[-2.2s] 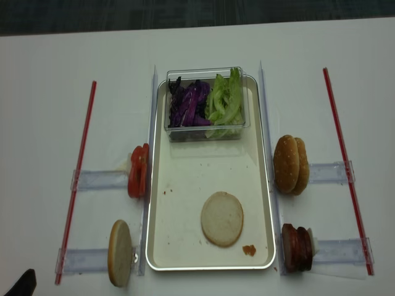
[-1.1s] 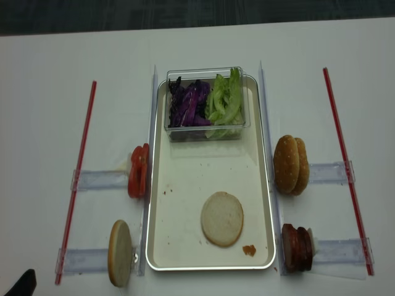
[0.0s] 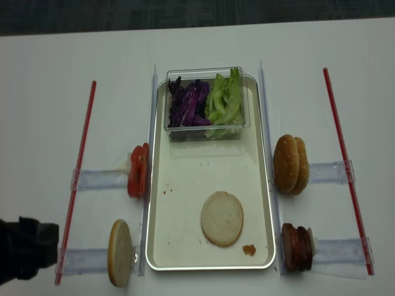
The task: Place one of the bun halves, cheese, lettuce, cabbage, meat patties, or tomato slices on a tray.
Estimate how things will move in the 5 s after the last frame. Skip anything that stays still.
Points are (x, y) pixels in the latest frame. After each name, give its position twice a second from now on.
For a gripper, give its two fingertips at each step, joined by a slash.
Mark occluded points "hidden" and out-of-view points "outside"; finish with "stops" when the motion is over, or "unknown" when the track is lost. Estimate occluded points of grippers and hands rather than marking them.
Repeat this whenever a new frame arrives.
black robot gripper: (48, 264)/(28, 277) (65, 186)/(42, 195) (81, 151)/(52, 153) (90, 146)/(60, 146) (110, 150)/(80, 148) (141, 154)/(112, 153) (153, 161)/(127, 161) (159, 166)/(134, 166) (162, 171)/(137, 171) (155, 174)/(139, 173) (146, 173)/(139, 172)

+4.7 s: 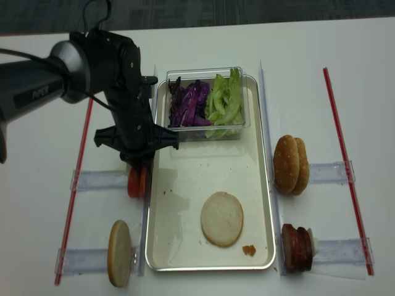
red tomato slice: (143, 171) (141, 170) (140, 163) (142, 155) (147, 158) (152, 161) (166, 200) (189, 216) (205, 206) (215, 207) (220, 213)
black robot gripper: (148, 173)/(139, 173) (144, 171)/(138, 171) (143, 163)/(137, 162) (145, 150)/(139, 150) (151, 156)/(145, 156) (157, 161)/(152, 162) (170, 202)/(165, 203) (192, 217)/(187, 218) (209, 207)/(205, 211) (219, 208)/(216, 213) (223, 213)/(220, 218)

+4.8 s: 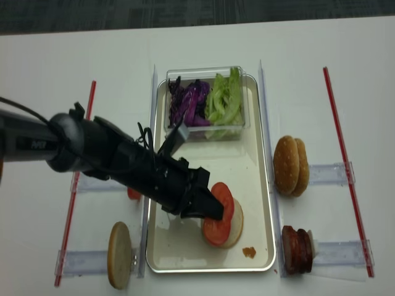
red tomato slice: (219, 214) (221, 209) (223, 205) (225, 202) (225, 206) (225, 209) (226, 213) (225, 211) (223, 210) (224, 213) (224, 216)
black robot gripper: (223, 215)/(219, 220) (225, 210)/(221, 214) (227, 204)/(223, 209) (228, 201)/(225, 206) (228, 205)/(224, 210) (228, 210)/(224, 214) (230, 213)/(225, 217) (228, 212)/(223, 216) (231, 206)/(220, 215) (232, 211)/(219, 218) (232, 215)/(219, 222)

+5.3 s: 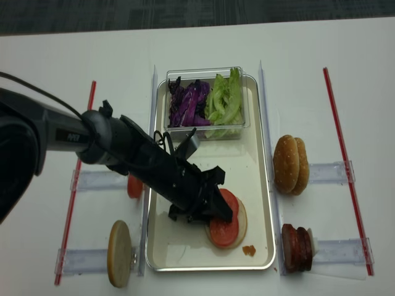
red tomato slice: (224, 218) (220, 215) (218, 210) stops
black robot gripper: (232, 218)/(219, 224) (226, 215)/(214, 221) (222, 210)/(210, 213) (210, 200)/(198, 202) (188, 183)/(175, 182) (163, 164)/(147, 161) (146, 144)/(127, 142) (107, 133)/(86, 134) (78, 150)/(56, 152) (59, 183)/(37, 190) (41, 224)/(31, 243)

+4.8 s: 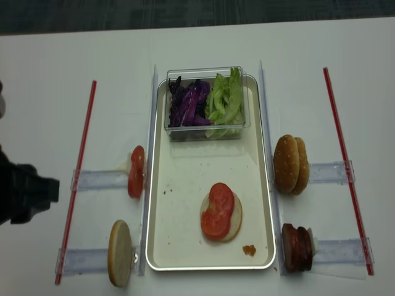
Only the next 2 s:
black robot gripper: (47, 208)/(27, 223) (34, 245)/(36, 271) (35, 258)/(15, 260) (20, 262)/(18, 270) (16, 264)/(19, 274)

